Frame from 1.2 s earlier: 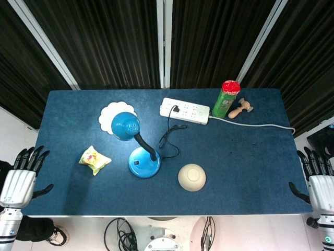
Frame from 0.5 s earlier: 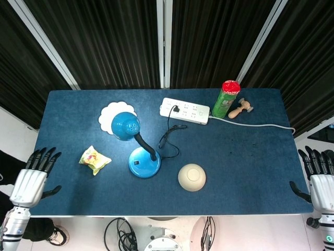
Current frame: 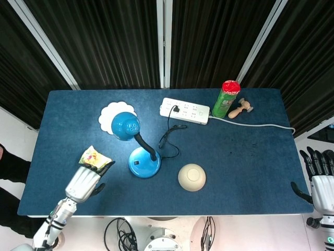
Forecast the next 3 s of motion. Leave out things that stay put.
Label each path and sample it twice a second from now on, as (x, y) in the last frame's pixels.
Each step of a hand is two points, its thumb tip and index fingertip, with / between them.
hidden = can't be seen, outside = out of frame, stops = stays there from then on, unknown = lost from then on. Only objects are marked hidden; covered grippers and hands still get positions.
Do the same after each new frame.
left robot hand: (104, 184)/(115, 162) (121, 180)/(132, 163) (124, 179)/(137, 163) (126, 179)/(138, 163) (127, 178)/(139, 163) (126, 177)/(138, 161) (121, 173)/(133, 154)
right robot hand: (292, 183)/(301, 151) (295, 182)/(305, 150) stops

